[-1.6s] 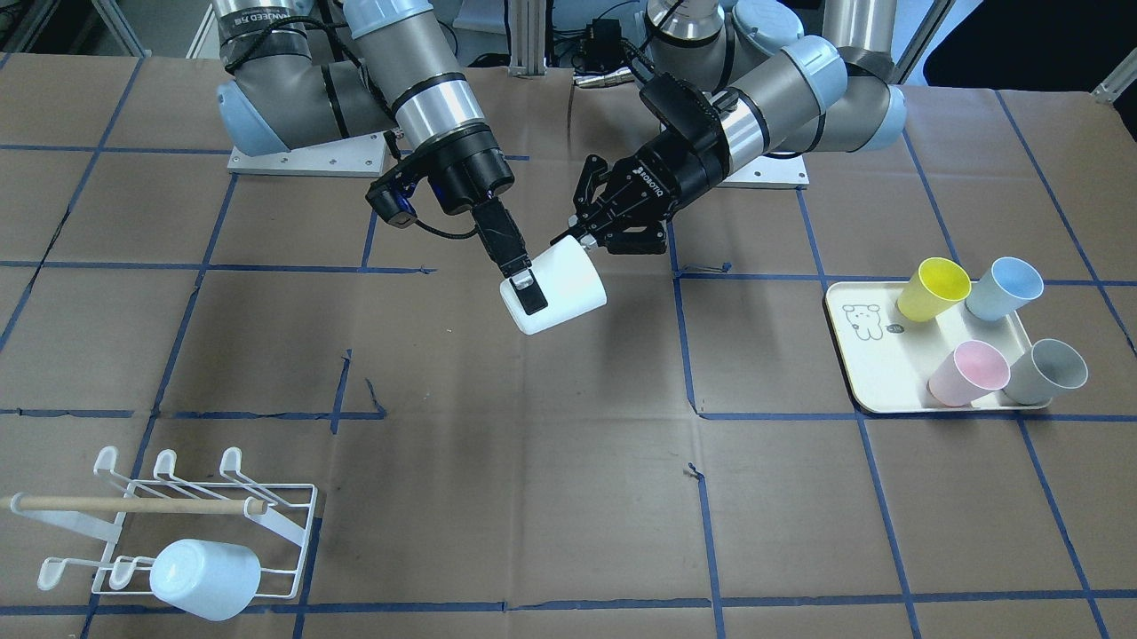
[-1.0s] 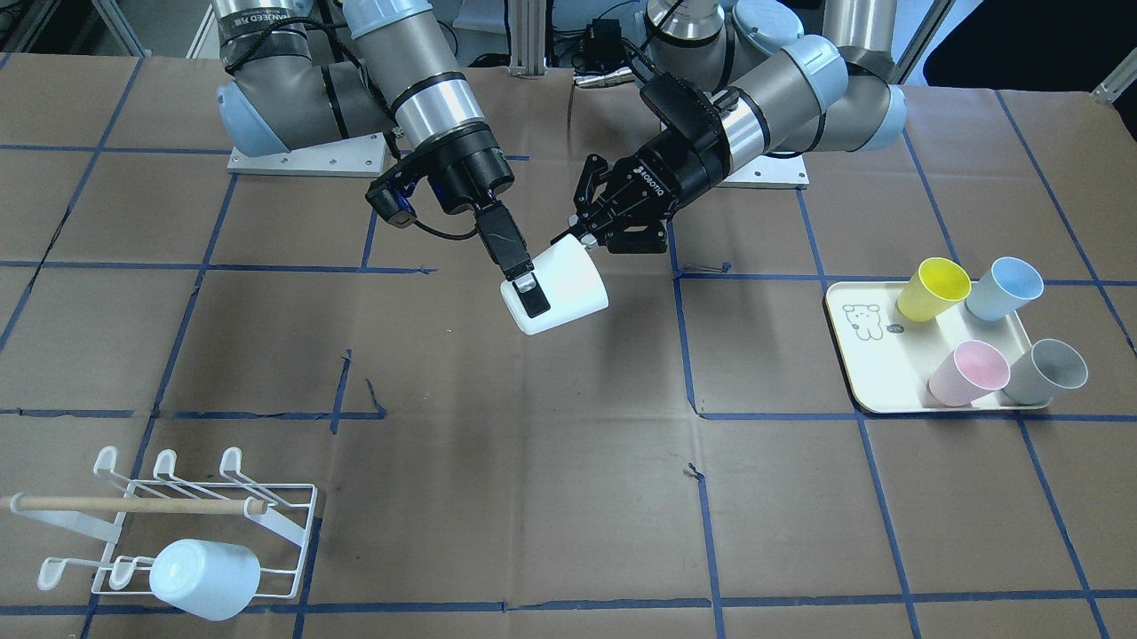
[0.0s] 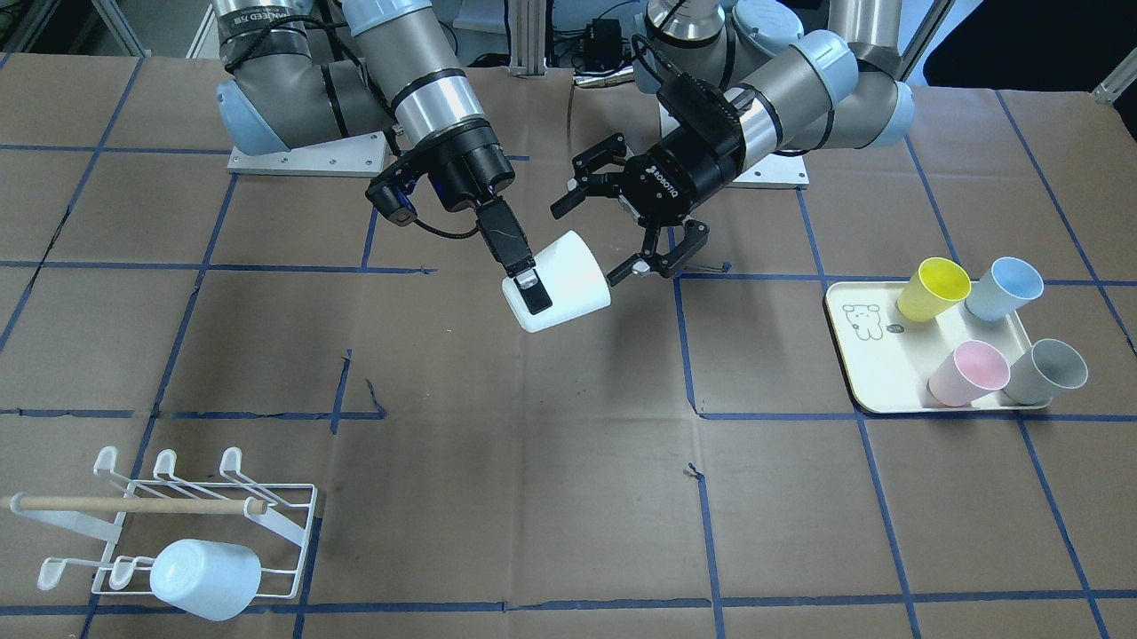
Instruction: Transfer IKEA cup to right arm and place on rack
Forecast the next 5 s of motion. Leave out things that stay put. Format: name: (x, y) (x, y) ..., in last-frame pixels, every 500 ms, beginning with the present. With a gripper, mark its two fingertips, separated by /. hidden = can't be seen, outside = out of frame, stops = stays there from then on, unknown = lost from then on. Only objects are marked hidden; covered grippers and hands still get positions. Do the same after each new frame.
white plastic cup: (558, 282) (477, 322) (395, 361) (264, 430) (129, 502) (39, 564) (7, 600) (10, 606) (19, 606) (42, 590) (64, 574)
robot's left gripper: (604, 280)/(555, 219) (729, 320)/(661, 261) (835, 376)/(755, 337) (827, 377)/(750, 364) (811, 268)/(735, 269) (819, 215)/(741, 219) (822, 223)/(743, 226) (824, 226)/(745, 230) stops
robot's right gripper: (541, 309)/(540, 307) (515, 326)/(511, 327) (389, 381)/(372, 387) (277, 446)/(239, 446) (159, 514)/(99, 511) (14, 593)/outside outside outside (10, 624)/outside (32, 611)/outside (40, 601)/outside

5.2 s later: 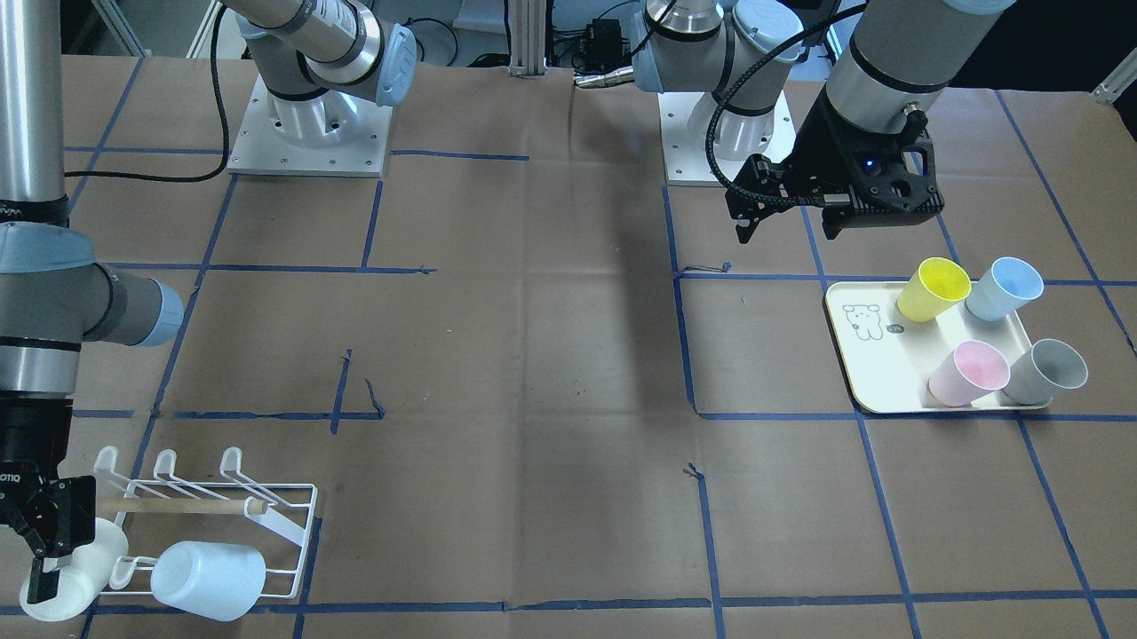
robot's right gripper: (35, 600)/outside outside outside (175, 414)/(75, 424) (319, 324)/(240, 332) (346, 225)/(270, 229) (354, 202)/(270, 197) (362, 197)/(278, 192) (354, 203)/(270, 198) stops

